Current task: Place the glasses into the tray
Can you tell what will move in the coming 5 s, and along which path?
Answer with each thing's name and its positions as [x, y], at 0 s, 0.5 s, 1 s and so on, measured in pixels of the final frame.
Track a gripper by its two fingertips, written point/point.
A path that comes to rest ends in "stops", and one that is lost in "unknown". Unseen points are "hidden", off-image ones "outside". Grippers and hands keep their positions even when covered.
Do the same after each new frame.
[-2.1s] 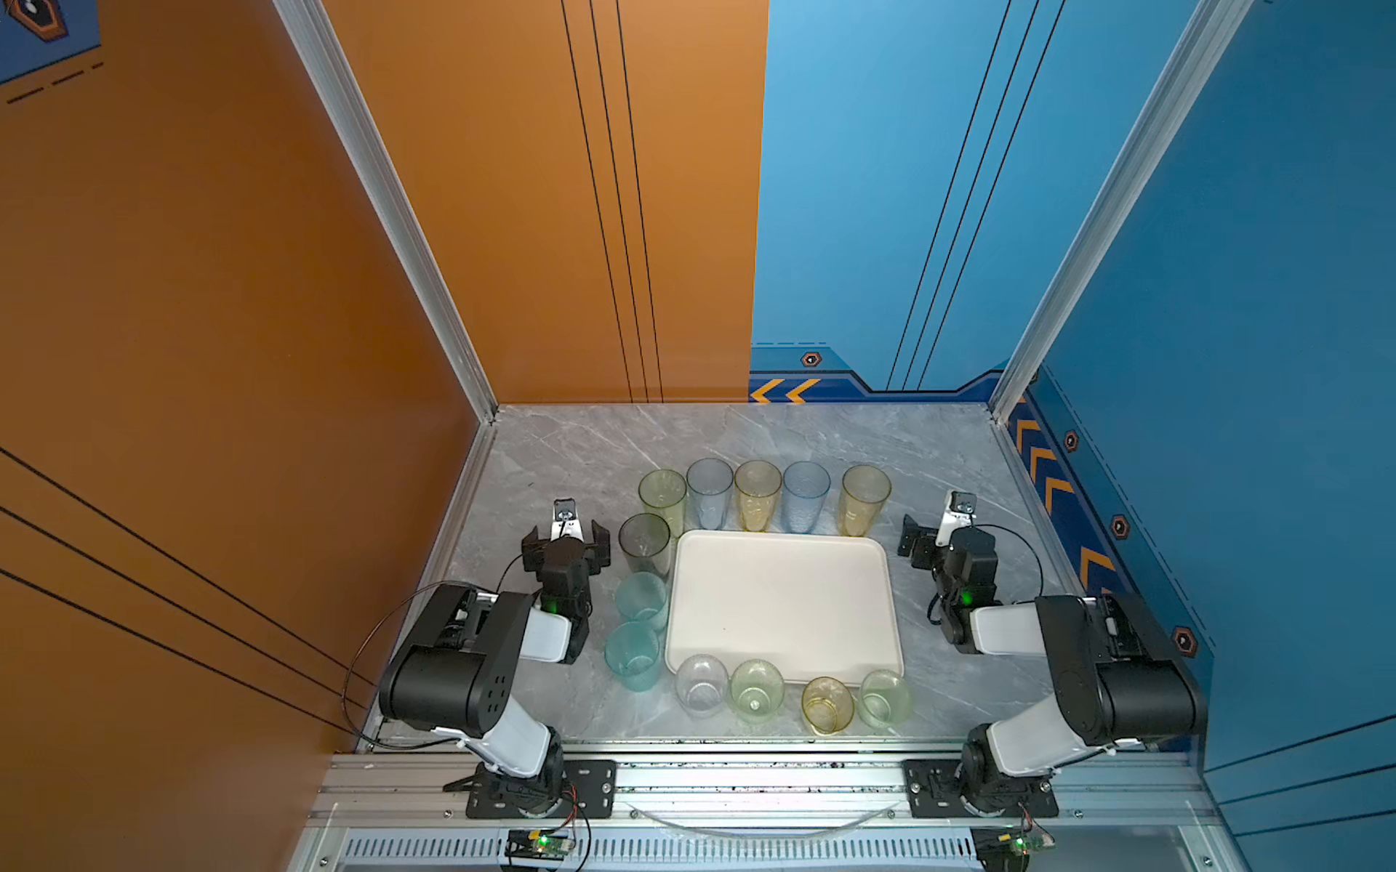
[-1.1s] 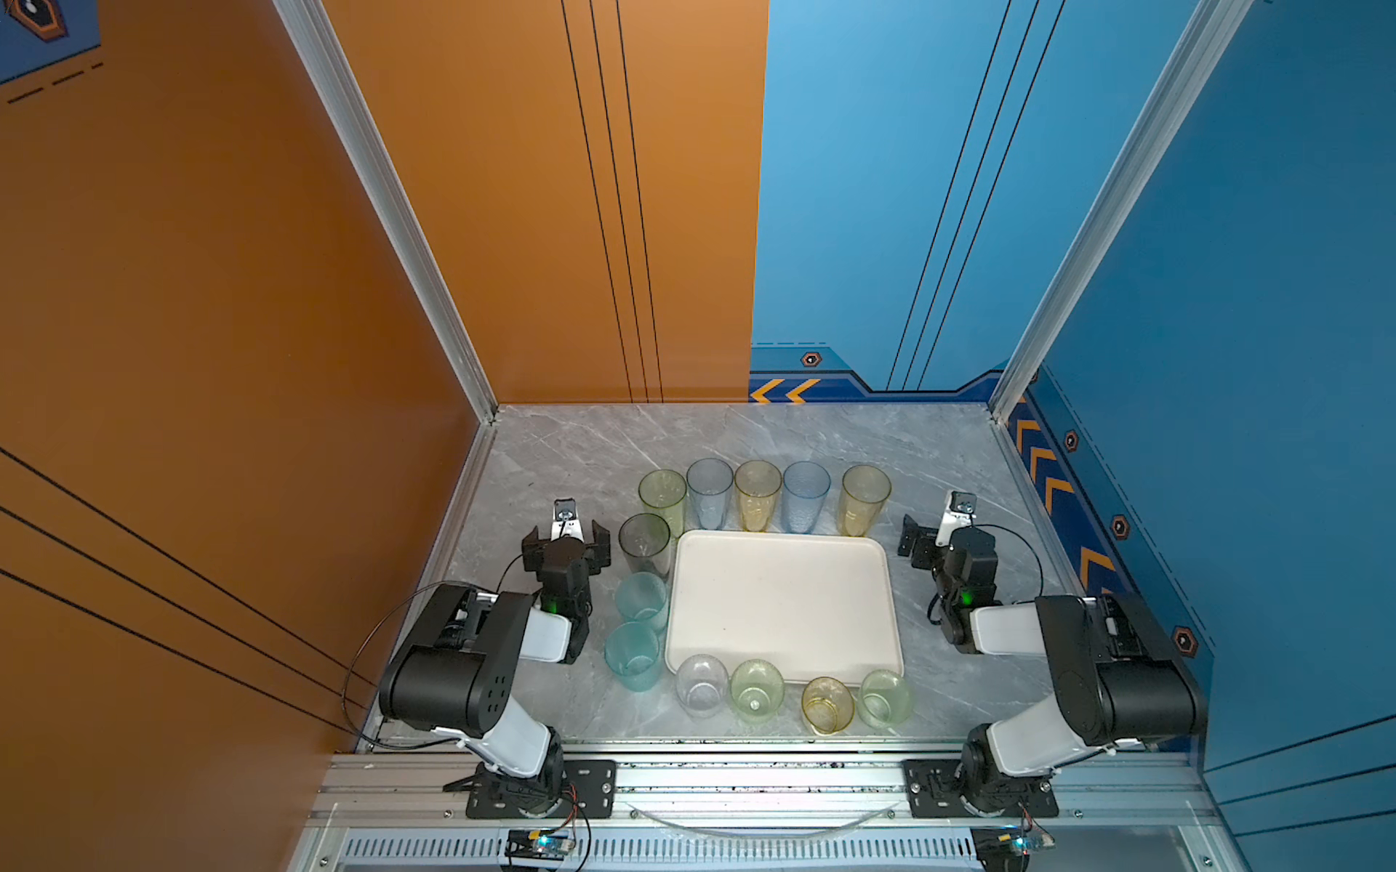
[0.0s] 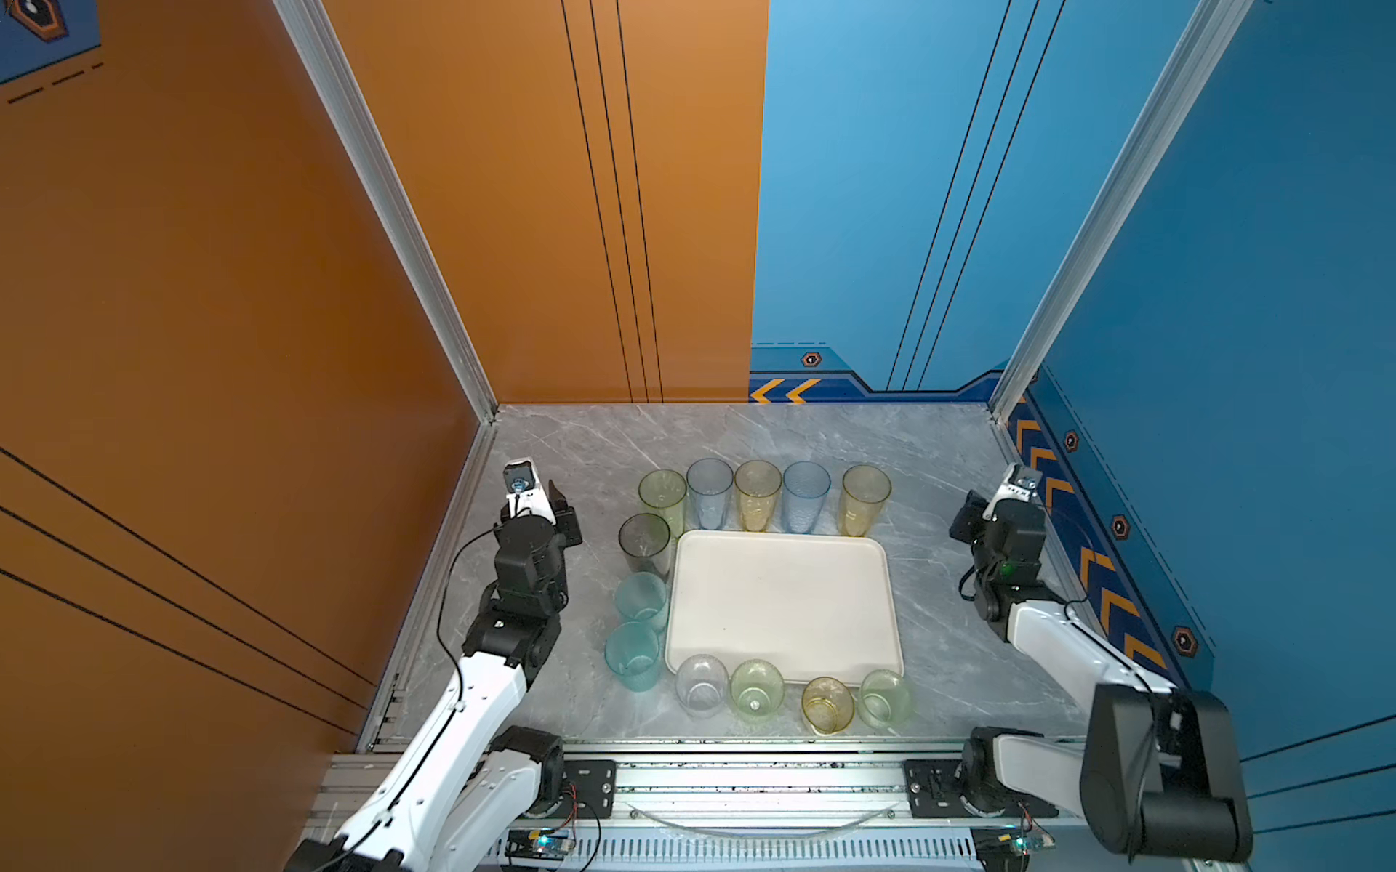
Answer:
short light green glass: [883, 698] [883, 698] [883, 698] [883, 698] [882, 698] [880, 692] [871, 656] [809, 573] [725, 548] [703, 545] [696, 545]
robot's left gripper: [526, 490]/[552, 484] [545, 510]/[570, 508] [573, 508]/[597, 507] [584, 506]/[607, 506] [584, 506]/[607, 506] [585, 508]/[608, 508] [584, 510]/[608, 511] [582, 511]/[607, 512] [576, 509]/[600, 509] stops
robot's right gripper: [972, 494]/[994, 502] [931, 552]/[950, 556] [926, 669]/[938, 670] [916, 688]/[927, 690] [907, 692]/[916, 694] [908, 696]/[910, 696] [907, 651]/[908, 652] [821, 556]/[822, 555] [744, 535]/[745, 535] [723, 531]/[724, 531] [716, 532]/[717, 532]

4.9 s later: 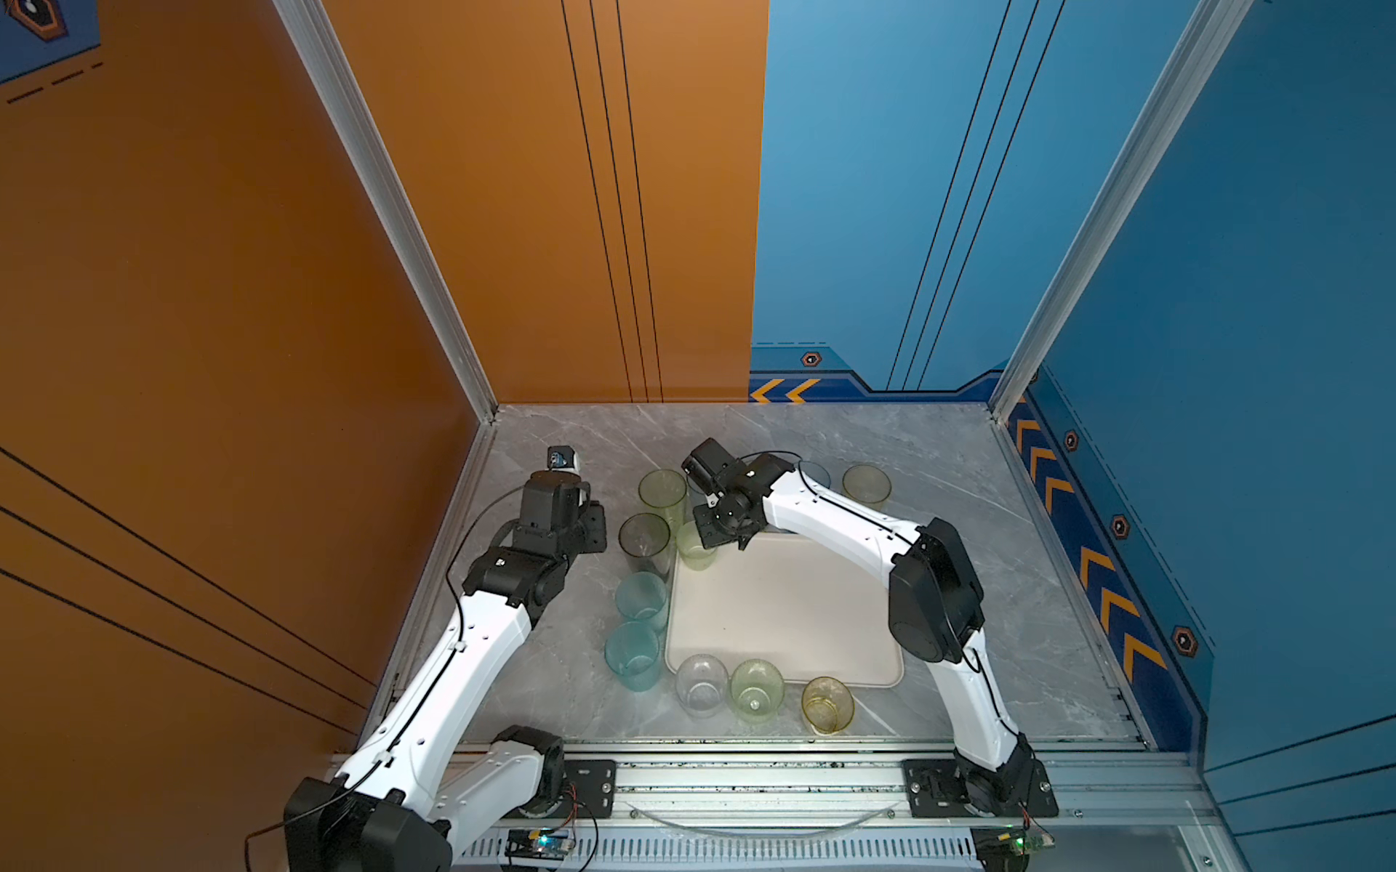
short amber glass: [827, 704] [827, 704] [827, 704] [827, 704] [827, 704] [827, 704] [827, 704] [827, 704] [827, 704] [825, 700] [816, 647]
robot's right gripper: [717, 532]/[718, 532] [719, 530]/[721, 530] [714, 533]/[722, 531] [716, 533]/[726, 530] [789, 557]/[800, 555] [858, 658]/[869, 656] [853, 686]/[864, 684] [851, 697]/[861, 694] [845, 700]/[855, 698] [848, 700]/[851, 700] [841, 644]/[842, 644]

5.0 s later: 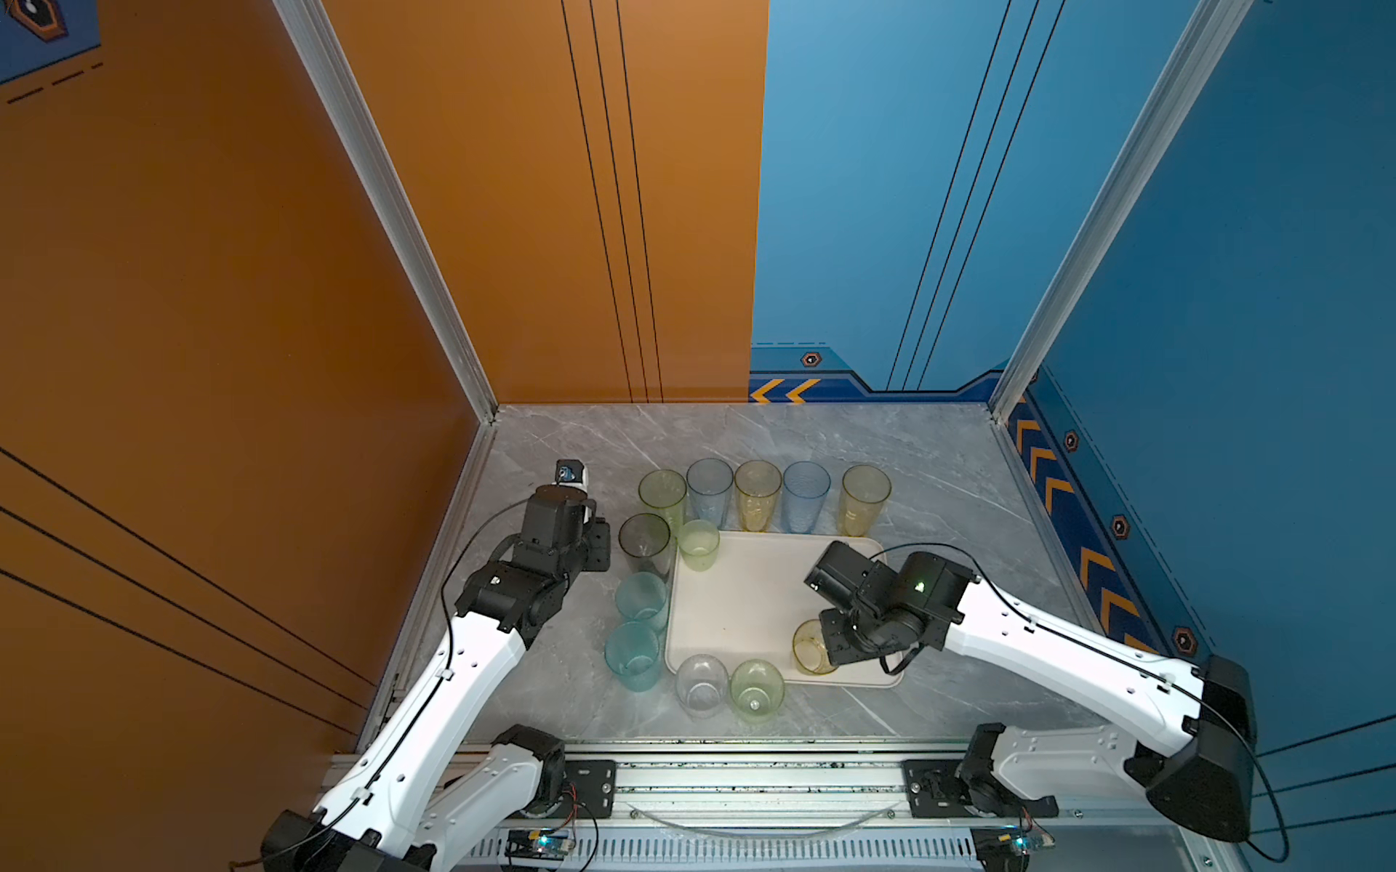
short amber glass: [816, 647] [777, 580] [755, 554] stops
robot's left gripper: [577, 525]/[601, 525] [577, 521]/[602, 522] [577, 522]/[602, 522] [574, 522]/[599, 522] [574, 522]/[599, 523] [574, 522]/[599, 522] [574, 522]/[599, 522] [578, 523]/[602, 524] [595, 529]/[618, 532] [614, 534]/[637, 538] [620, 533]/[644, 538]
robot's right gripper: [841, 644]/[842, 644] [799, 574]/[800, 574] [776, 547]/[777, 547] [764, 539]/[765, 538] [767, 537]/[768, 537] [765, 539]/[770, 537] [761, 539]/[772, 535] [770, 527]/[783, 522] [793, 593]/[806, 586] [789, 657]/[801, 649] [775, 673]/[787, 665]

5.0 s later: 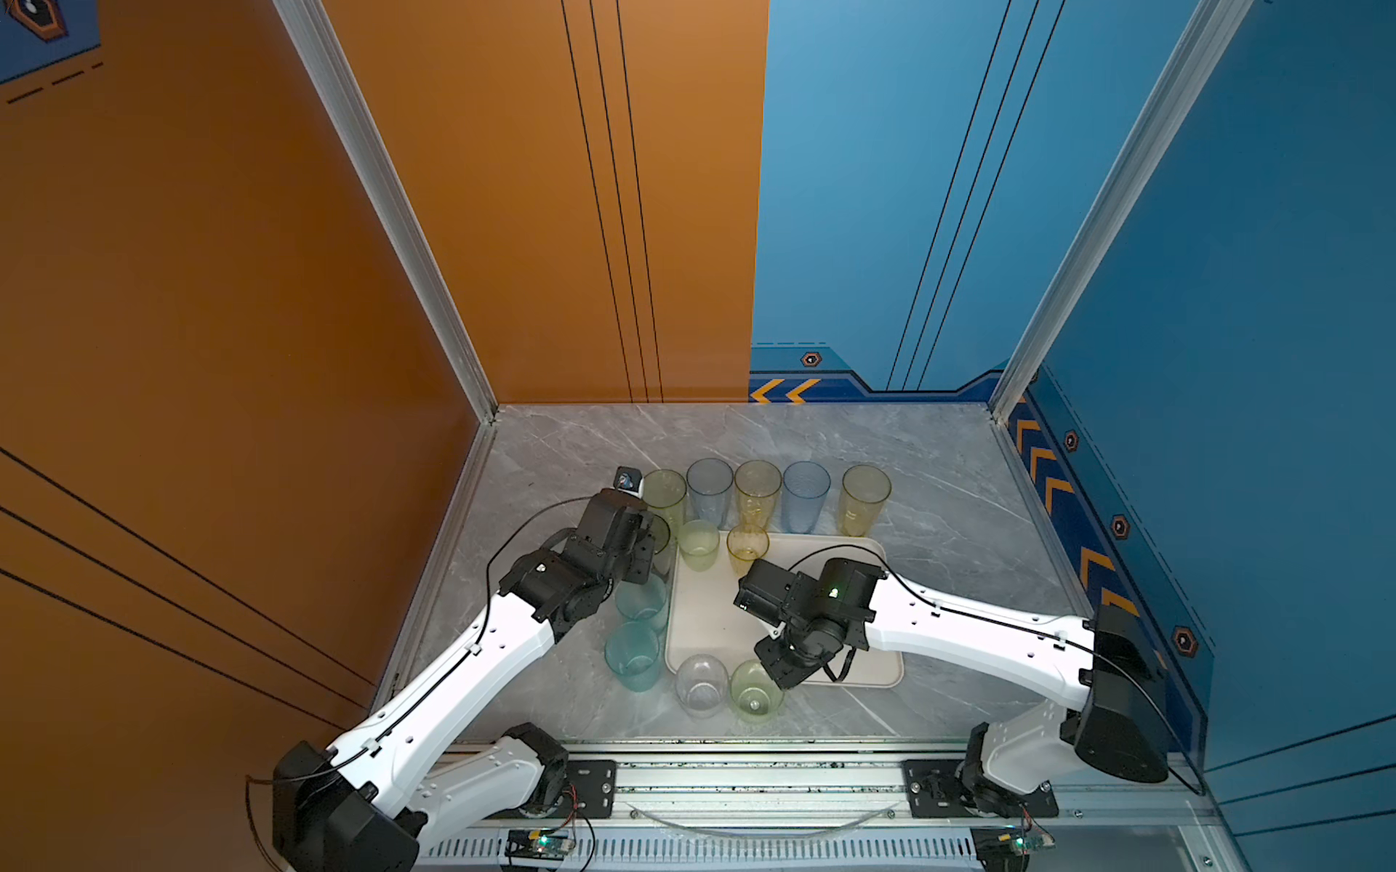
pale green glass: [757, 689] [757, 689] [757, 689] [755, 687] [757, 687] [757, 689] [754, 687] [766, 661] [793, 602] [803, 564] [797, 548]
robot's right gripper: [775, 673]/[787, 665] [775, 677]/[784, 671] [768, 673]/[774, 669] [775, 668]/[778, 667] [778, 668]/[780, 667] [774, 671]/[779, 667] [774, 670]/[775, 669] [787, 653]/[788, 652] [819, 583]/[820, 582] [828, 551]/[829, 550] [820, 535]/[821, 535]

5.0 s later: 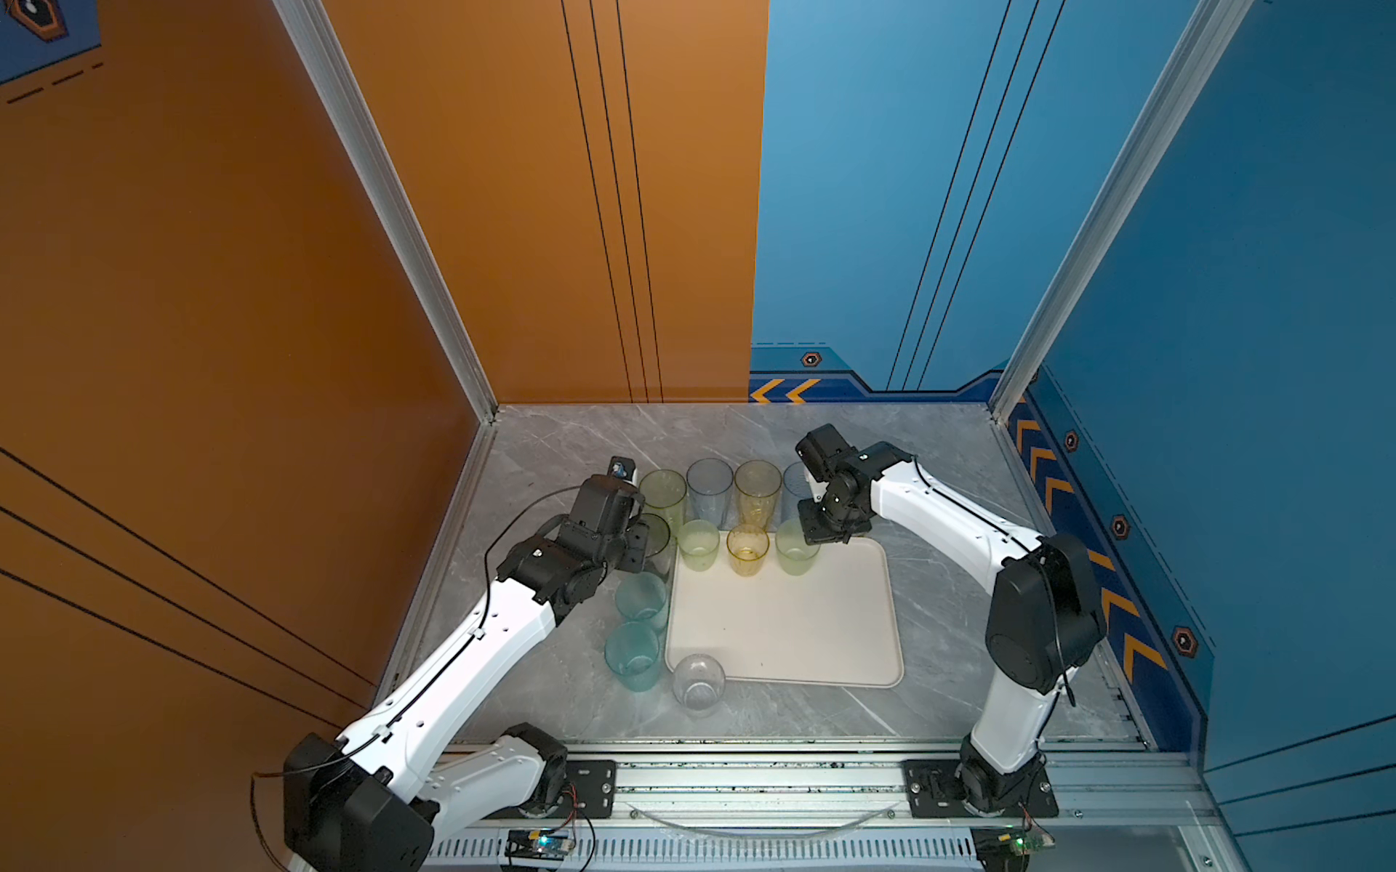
robot's left gripper: [614, 526]/[638, 530] [614, 528]/[638, 533] [617, 523]/[641, 528] [617, 523]/[641, 528] [618, 524]/[642, 529] [619, 524]/[643, 529] [625, 527]/[646, 533] [667, 567]/[684, 577] [695, 634]/[707, 646] [697, 647]/[710, 657] [691, 655]/[704, 666]
robot's right gripper: [819, 535]/[821, 535] [825, 531]/[826, 531] [821, 536]/[823, 536] [823, 532]/[825, 532] [821, 529]/[825, 529] [817, 529]/[828, 529] [816, 512]/[833, 512] [841, 539]/[859, 539] [854, 561]/[872, 561] [862, 576]/[880, 576] [862, 576]/[880, 576]

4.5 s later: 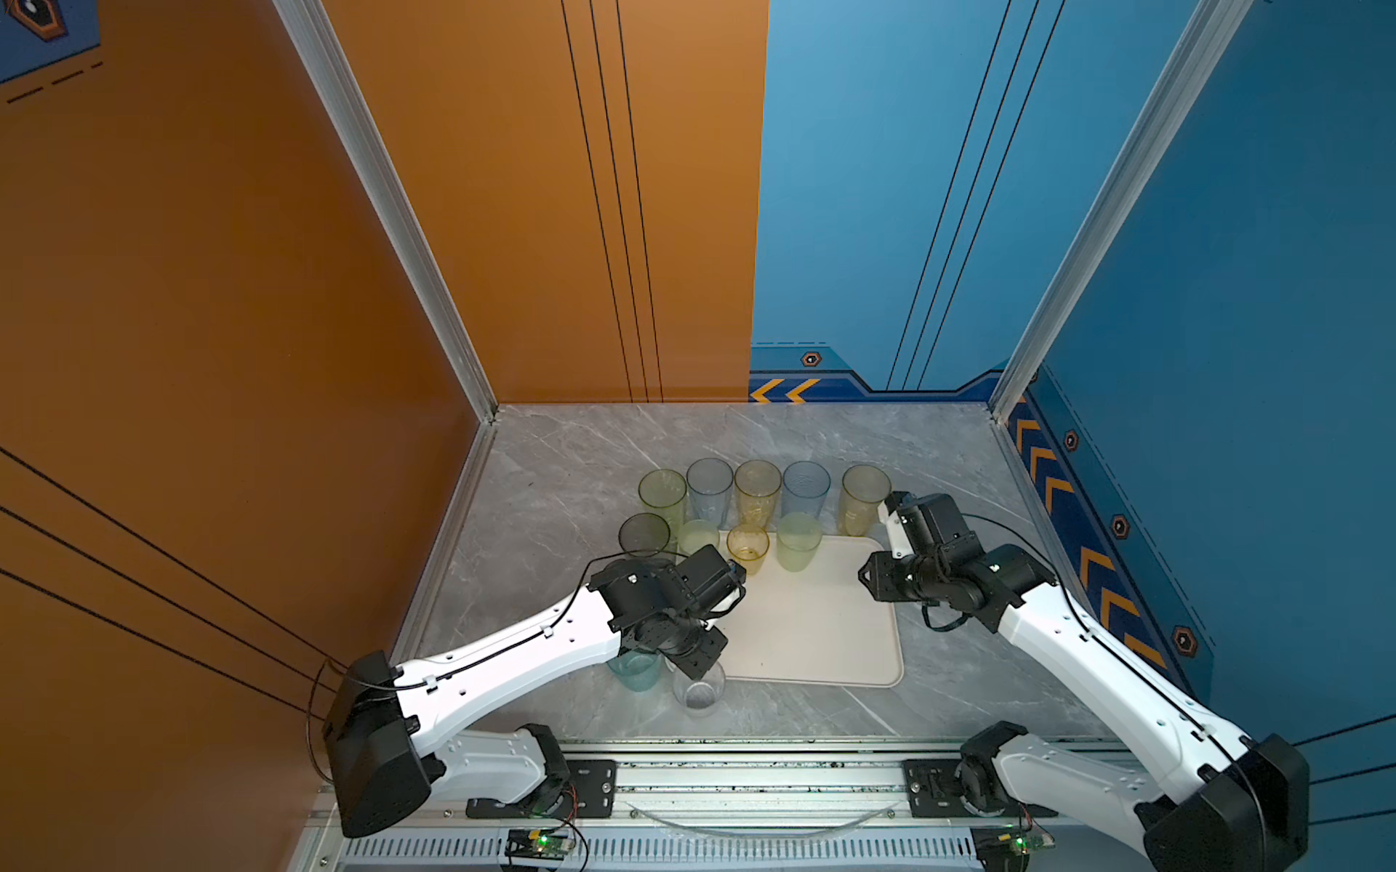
short clear glass: [698, 682] [695, 691] [693, 699] [691, 704] [691, 704] [691, 704] [696, 706] [718, 699] [742, 665] [827, 596] [868, 573]
robot's left gripper: [697, 646]/[710, 657] [691, 656]/[704, 666] [692, 656]/[705, 667] [691, 655]/[705, 665] [689, 670]/[704, 682] [689, 671]/[704, 683] [690, 677]/[701, 687] [695, 686]/[698, 688] [718, 652]/[720, 653] [812, 569]/[814, 572] [855, 551]/[857, 554]
robot's right gripper: [862, 576]/[880, 576] [862, 575]/[880, 576] [861, 578]/[878, 578] [860, 579]/[878, 579] [862, 582]/[880, 582] [864, 585]/[882, 585] [866, 586]/[884, 586] [868, 585]/[886, 585] [885, 575]/[903, 577] [924, 563]/[943, 568] [925, 552]/[943, 557]

